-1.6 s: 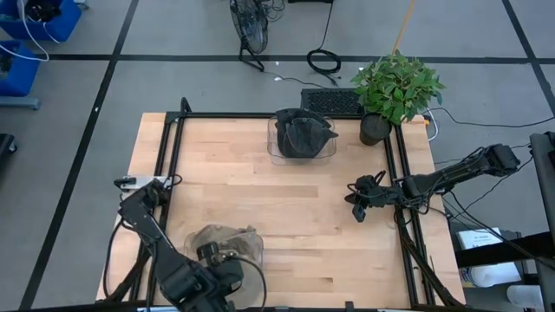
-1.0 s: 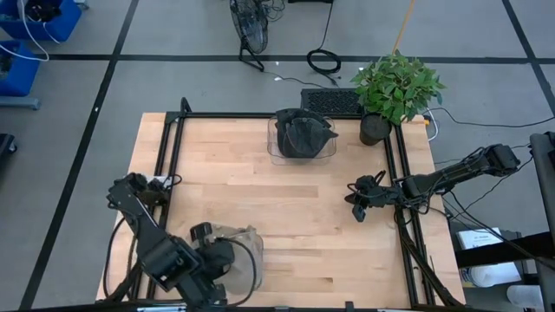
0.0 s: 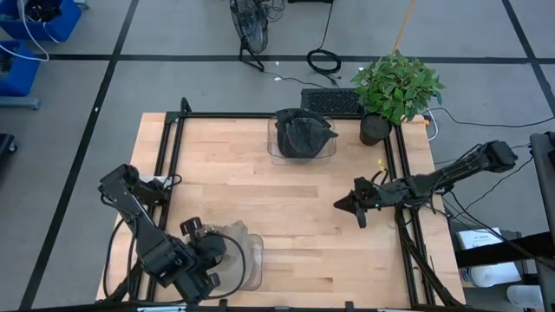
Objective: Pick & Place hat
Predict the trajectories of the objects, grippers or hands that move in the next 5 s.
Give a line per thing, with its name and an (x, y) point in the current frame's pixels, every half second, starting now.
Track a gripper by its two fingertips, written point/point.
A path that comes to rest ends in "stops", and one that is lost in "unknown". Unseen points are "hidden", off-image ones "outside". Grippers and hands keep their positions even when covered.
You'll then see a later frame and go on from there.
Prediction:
robot's left gripper: (215, 247)/(215, 250) (215, 247)/(215, 250) (212, 250)/(213, 253) (211, 263)/(211, 266) (218, 268)/(219, 271) (222, 282)/(222, 285) (225, 294)/(226, 297) (227, 291)/(227, 294) (233, 290)/(233, 293) (240, 284)/(241, 287) (242, 284)/(243, 287)
robot's right gripper: (333, 206)/(333, 206) (309, 231)/(309, 231) (277, 263)/(277, 263) (253, 288)/(253, 288) (243, 309)/(243, 309) (241, 293)/(241, 293) (240, 286)/(240, 286) (243, 285)/(243, 285) (243, 285)/(243, 285) (243, 284)/(243, 284) (242, 277)/(242, 277)

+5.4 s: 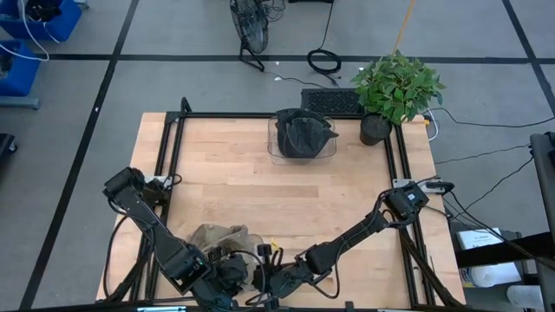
robot's left gripper: (242, 285)/(243, 289) (241, 285)/(241, 289) (243, 281)/(244, 285) (245, 279)/(246, 283) (246, 268)/(251, 283) (232, 233)/(235, 250) (251, 188)/(251, 189) (252, 171)/(252, 172) (239, 172)/(239, 172) (229, 179)/(229, 179) (227, 181)/(227, 181)
robot's right gripper: (243, 280)/(243, 280) (244, 282)/(244, 282) (251, 283)/(251, 283) (278, 273)/(278, 273) (310, 252)/(310, 252) (309, 218)/(309, 218) (306, 193)/(306, 193) (314, 177)/(314, 177) (327, 172)/(327, 172) stops

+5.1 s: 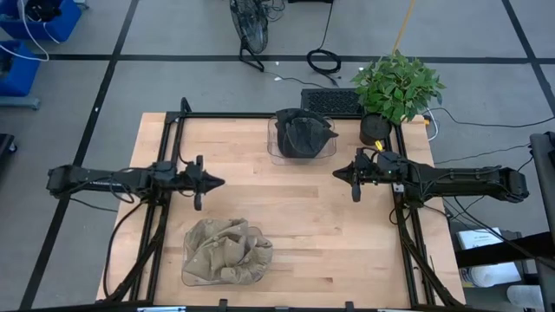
robot's right gripper: (331, 173)/(331, 173) (331, 173)/(331, 173) (331, 173)/(331, 173) (331, 173)/(331, 173) (331, 173)/(331, 173) (331, 173)/(331, 173) (331, 173)/(331, 173) (337, 187)/(337, 187) (343, 187)/(343, 187) stops

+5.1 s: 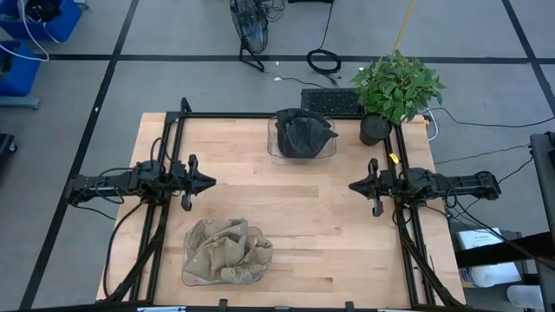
robot's right gripper: (347, 188)/(347, 188) (347, 182)/(347, 182) stops

